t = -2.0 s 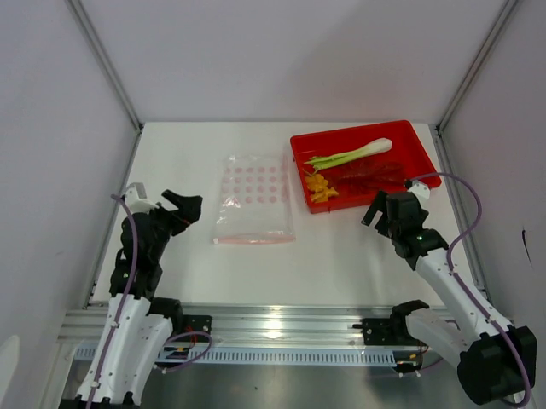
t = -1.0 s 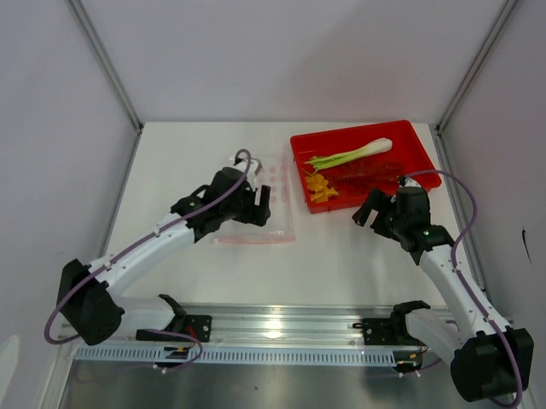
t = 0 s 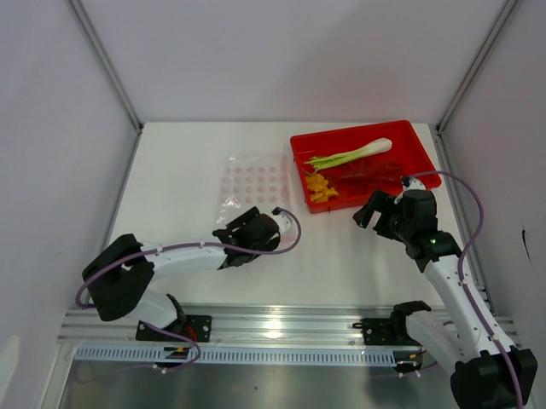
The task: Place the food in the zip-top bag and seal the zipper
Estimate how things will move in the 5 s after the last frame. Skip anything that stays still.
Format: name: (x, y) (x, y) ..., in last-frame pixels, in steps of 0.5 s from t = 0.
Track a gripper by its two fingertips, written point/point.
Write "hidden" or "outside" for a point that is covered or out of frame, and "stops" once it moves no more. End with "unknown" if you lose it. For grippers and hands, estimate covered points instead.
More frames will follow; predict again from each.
clear zip-top bag with pink dots: (254, 199) (255, 197) (256, 194) (257, 191) (257, 189) (251, 189) (244, 196) (255, 200) (259, 201) stops
robot's left gripper: (239, 223)/(253, 241) (254, 224)/(256, 226) (244, 224)/(255, 232) (245, 219)/(256, 229) (249, 219)/(250, 219) (248, 202)/(248, 202) (241, 222)/(241, 222) (265, 219)/(265, 219) (270, 216)/(270, 216) stops
robot's right gripper: (355, 216)/(380, 225) (356, 217)/(381, 226) (352, 192)/(377, 203) (353, 193)/(378, 204) (361, 195)/(386, 206) (362, 190)/(386, 202) (357, 145)/(378, 160) (376, 161)/(394, 177) (351, 163)/(370, 176) (341, 167)/(356, 181) (343, 168)/(347, 172)

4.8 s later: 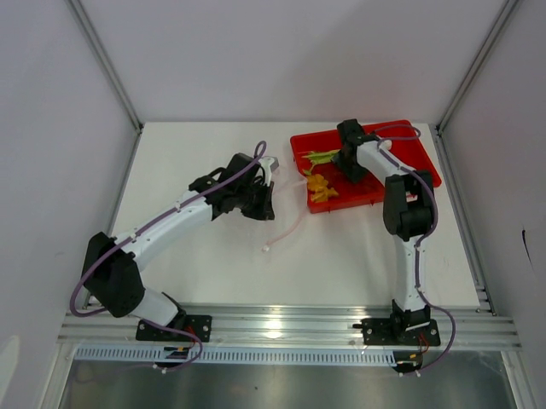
red toy lobster: (364, 173) (365, 167) (365, 167) (364, 165) (365, 165) stops
green and white celery stalk: (350, 153) (349, 145) (349, 145) (349, 145) (349, 145) (349, 144) (351, 143) (355, 140) (356, 139) (358, 144) (358, 146)
robot's right gripper: (340, 169)/(352, 181) (344, 172)/(344, 172) (335, 175)/(344, 181) (324, 170)/(333, 180) (327, 161)/(336, 171) (327, 162)/(335, 173) (338, 160)/(344, 169) (345, 155)/(349, 165) (347, 154)/(349, 159) (349, 166)/(351, 172) (354, 162)/(356, 168)

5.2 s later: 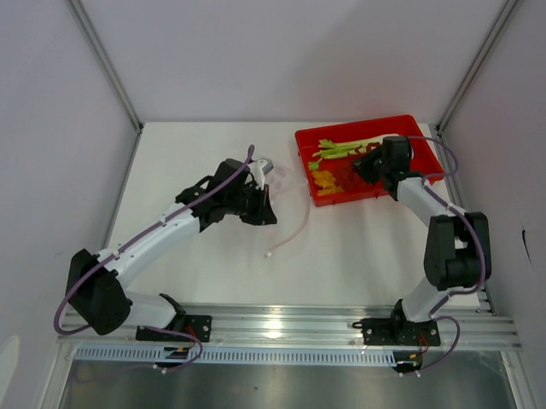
clear zip-top bag with pink dots: (267, 203) (256, 192) (253, 187) (251, 192) (252, 201) (255, 207) (261, 212) (268, 215) (272, 216) (275, 217) (277, 221)
red toy lobster: (368, 167) (352, 184) (318, 234) (304, 256) (294, 261) (290, 258) (292, 246) (293, 235) stops
robot's left gripper: (276, 221)/(276, 221) (264, 208)/(264, 208) (260, 202)/(260, 202) (256, 212)/(256, 212) (258, 221)/(258, 221) (260, 229)/(260, 229) (262, 235)/(262, 235) (267, 236)/(267, 236) (271, 240)/(271, 240) (271, 242)/(271, 242) (274, 245)/(274, 245)
robot's right gripper: (352, 163)/(356, 169) (332, 199)/(338, 202) (316, 271)/(323, 269) (315, 300)/(320, 296) (308, 301)/(314, 296) (302, 291)/(307, 287) (302, 275)/(308, 272) (299, 264)/(305, 262) (295, 262)/(302, 260) (293, 254)/(300, 254) (289, 260)/(295, 258)

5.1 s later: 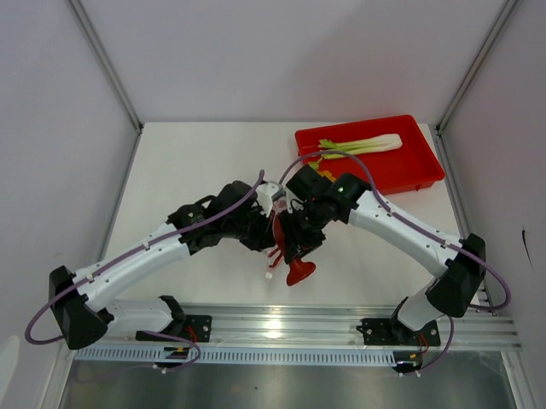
red toy lobster: (290, 233) (299, 234) (297, 228) (297, 232) (296, 237) (299, 237) (299, 241) (299, 250) (297, 253) (296, 247) (301, 244)
robot's left gripper: (274, 244)/(274, 244) (282, 239)/(282, 239) (286, 230)/(286, 230) (282, 227)/(282, 227) (278, 225)/(278, 225) (273, 222)/(273, 222) (256, 224)/(256, 224) (275, 228)/(275, 228) (281, 232)/(281, 232) (280, 237)/(280, 237) (279, 245)/(279, 245)
robot's right gripper: (288, 261)/(295, 259) (302, 262)/(309, 260) (295, 255)/(303, 254) (294, 259)/(302, 258) (295, 266)/(302, 263) (303, 268)/(309, 264) (309, 274)/(315, 270) (306, 281)/(312, 277) (307, 283)/(313, 278) (303, 281)/(309, 277) (309, 264)/(315, 262)

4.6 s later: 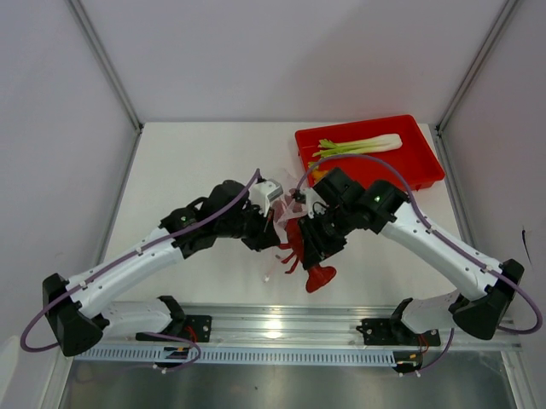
clear zip-top bag with pink dots: (279, 219) (278, 217) (278, 215) (275, 216) (280, 218) (282, 219) (283, 220) (283, 221) (284, 224) (285, 228) (280, 237)
red toy lobster: (300, 238) (301, 246) (301, 251) (300, 243) (300, 240) (299, 232) (299, 229) (302, 233) (302, 235) (296, 235) (291, 247)
robot's left gripper: (280, 242)/(280, 242) (277, 242)/(277, 242) (276, 232)/(276, 232) (278, 237)/(278, 237) (281, 241)/(281, 241) (283, 245)/(283, 245) (286, 248)/(286, 248) (281, 246)/(281, 246) (283, 246)/(283, 246) (285, 249)/(285, 249) (287, 253)/(287, 253)
robot's right gripper: (306, 267)/(312, 263) (309, 267)/(315, 264) (312, 281)/(317, 278) (307, 271)/(313, 268) (306, 269)/(312, 267) (304, 259)/(310, 256) (296, 254)/(303, 253) (306, 265)/(313, 263) (300, 262)/(307, 261) (292, 250)/(299, 250) (284, 240)/(309, 236)

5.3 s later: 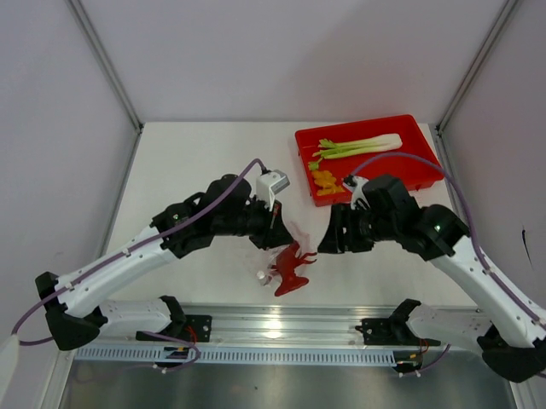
clear zip-top bag with pink dots: (274, 245) (275, 245) (279, 246) (284, 247) (285, 247) (285, 247) (287, 247) (293, 245) (265, 250) (267, 248) (269, 248)
red toy lobster: (290, 258) (291, 256) (298, 258) (302, 260) (300, 261) (300, 261) (299, 261) (295, 262) (266, 272) stops
robot's left gripper: (292, 240)/(292, 240) (295, 236)/(295, 236) (305, 241)/(305, 241) (310, 245)/(310, 245) (307, 247)/(307, 247) (306, 247)/(306, 247) (304, 249)/(304, 249) (297, 253)/(297, 253) (261, 264)/(261, 264) (267, 262)/(267, 262) (276, 259)/(276, 259)
robot's right gripper: (319, 249)/(334, 248) (319, 266)/(339, 269) (314, 281)/(329, 289) (304, 273)/(319, 282) (296, 271)/(309, 279) (293, 275)/(306, 282) (289, 278)/(298, 283) (294, 278)/(294, 278) (281, 261)/(286, 262) (283, 290)/(293, 288) (276, 288)/(294, 286)

